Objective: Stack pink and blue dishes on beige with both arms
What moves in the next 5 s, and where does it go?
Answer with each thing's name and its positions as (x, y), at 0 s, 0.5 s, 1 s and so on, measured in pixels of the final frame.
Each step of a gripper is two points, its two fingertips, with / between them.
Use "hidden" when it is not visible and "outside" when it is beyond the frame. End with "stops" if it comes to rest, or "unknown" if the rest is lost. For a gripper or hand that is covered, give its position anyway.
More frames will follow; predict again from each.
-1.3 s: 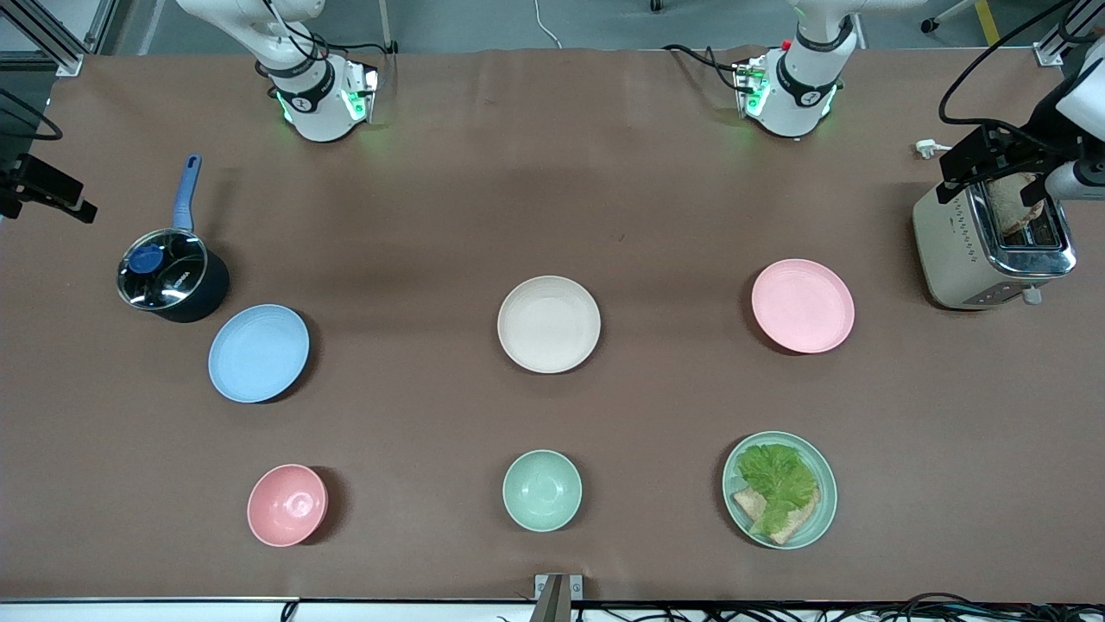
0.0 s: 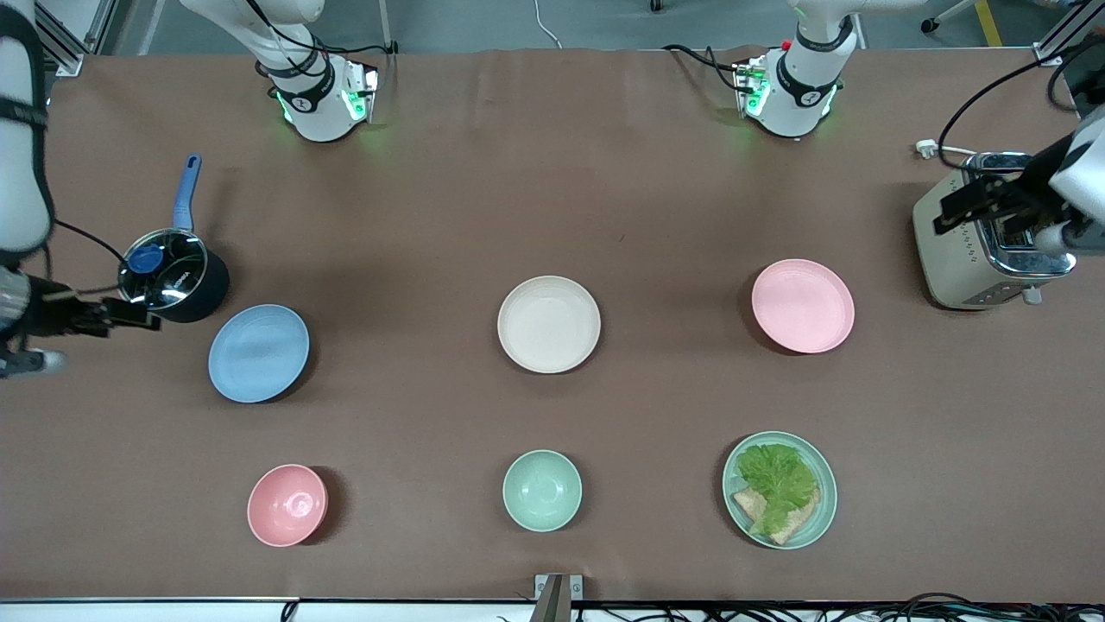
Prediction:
blue plate: (259, 352) (259, 352) (259, 352) (254, 353) (235, 347) (252, 330) (315, 321) (373, 320) (413, 321) (453, 322) (504, 320)
pink plate: (803, 306) (803, 306) (803, 306) (803, 306) (802, 308) (774, 312) (704, 315) (597, 325) (581, 325) (565, 325) (552, 325)
robot's left gripper: (934, 231)/(998, 233) (884, 281)/(933, 285) (845, 306)/(886, 308) (833, 312)/(865, 314) (837, 313)/(845, 314) (846, 319)/(848, 319) (754, 318)/(757, 319) (640, 319)/(642, 319) (605, 311)/(607, 311) (591, 318)/(611, 316) (652, 325)/(702, 321)
robot's right gripper: (112, 332)/(159, 326) (183, 358)/(218, 352) (202, 354)/(227, 351) (219, 354)/(225, 353) (182, 352)/(184, 352) (158, 323)/(160, 323) (252, 315)/(255, 315) (313, 318)/(315, 318) (343, 321)/(346, 321) (373, 320)/(376, 320) (449, 313)/(452, 313)

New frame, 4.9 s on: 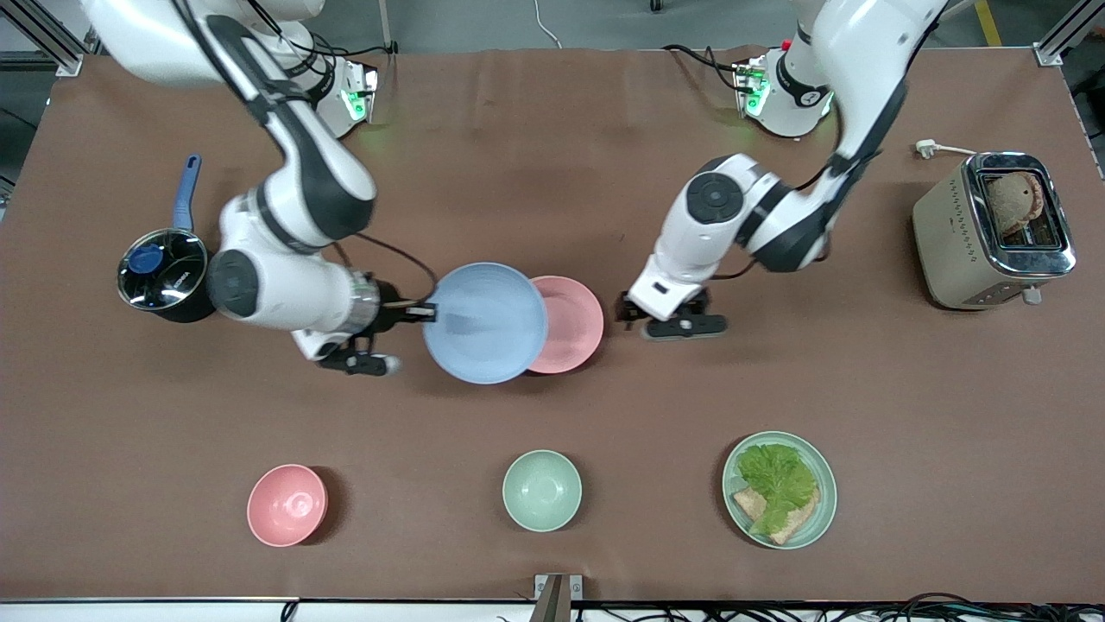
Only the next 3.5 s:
blue plate: (485, 323) (548, 317) (561, 314) stops
robot's left gripper: (628, 324)/(675, 321) (772, 310)/(833, 310) (928, 245)/(1001, 248) (999, 210)/(1082, 212) (1014, 188)/(1098, 190) (1007, 188)/(1088, 186) (999, 189)/(1078, 189) (996, 190)/(1075, 191)
robot's right gripper: (430, 315)/(433, 316) (509, 306)/(511, 306) (512, 304)/(514, 305) (511, 296)/(516, 297) (479, 287)/(514, 292) (271, 270)/(327, 287) (55, 252)/(118, 270) outside/(62, 225)

